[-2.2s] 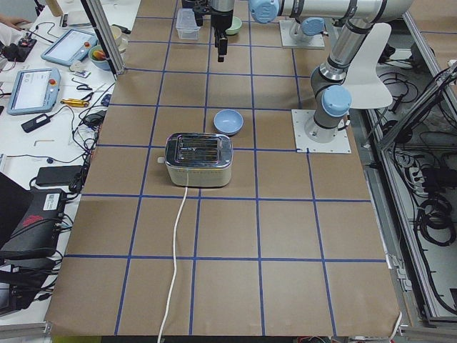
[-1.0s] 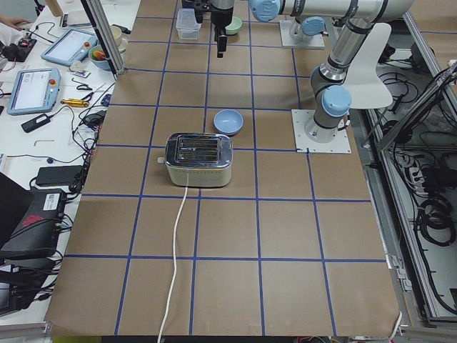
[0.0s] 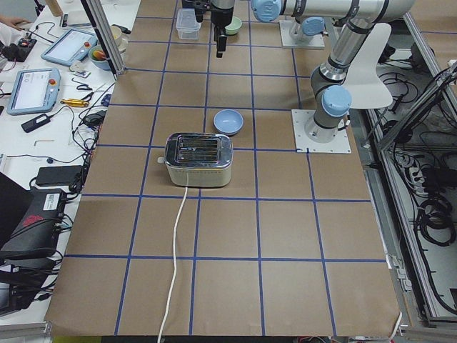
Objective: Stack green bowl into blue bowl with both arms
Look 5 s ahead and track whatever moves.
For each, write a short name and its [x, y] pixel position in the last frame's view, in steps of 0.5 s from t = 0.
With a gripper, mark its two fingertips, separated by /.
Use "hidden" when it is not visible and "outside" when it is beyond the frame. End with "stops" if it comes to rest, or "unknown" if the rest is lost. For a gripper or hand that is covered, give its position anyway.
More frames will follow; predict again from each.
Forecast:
blue bowl: [228, 122] [228, 122] [228, 122] [228, 122] [228, 122] [228, 122] [226, 119] [222, 114] [219, 109] [212, 88] [209, 77]
robot's left gripper: [219, 58]/[217, 43] [218, 59]/[216, 44] [216, 84]/[216, 68] [220, 112]/[219, 95] [227, 130]/[224, 114] [232, 136]/[229, 121] [231, 138]/[229, 126] [230, 135]/[229, 130] [224, 125]/[224, 124] [215, 97]/[215, 96] [217, 80]/[216, 79]

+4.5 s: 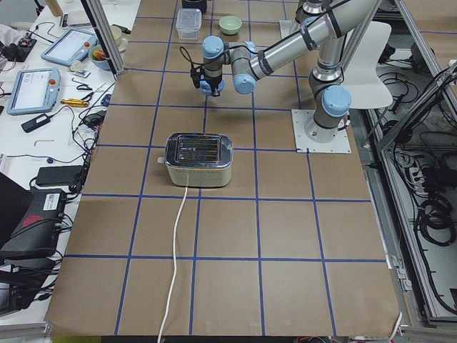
blue bowl: [211, 85] [209, 76] [207, 69] stops
green bowl: [230, 25] [230, 25] [230, 25] [230, 25] [230, 25] [230, 25] [229, 25] [224, 24] [218, 23] [213, 25] [210, 37]
robot's left gripper: [215, 94]/[215, 93] [216, 79]/[216, 79] [215, 77]/[214, 75] [207, 77]/[204, 67] [209, 92]/[210, 78] [219, 71]/[217, 56] [214, 59]/[212, 45] [215, 62]/[215, 48] stops
robot's right gripper: outside outside outside outside [227, 22]/[227, 12] [240, 39]/[239, 29] [238, 36]/[237, 30] [236, 32]/[235, 32] [225, 28]/[224, 27] [209, 34]/[209, 33] [199, 56]/[199, 55]

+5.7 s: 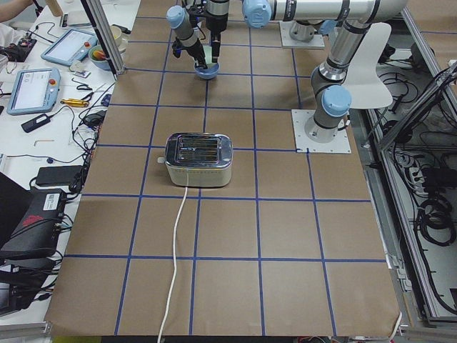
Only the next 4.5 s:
green bowl: [206, 55] [206, 60] [206, 65] stops
robot's right gripper: [208, 69]/[208, 68] [208, 72]/[208, 69] [206, 72]/[207, 62] [204, 41]/[205, 29] [213, 5]/outside outside outside outside stops

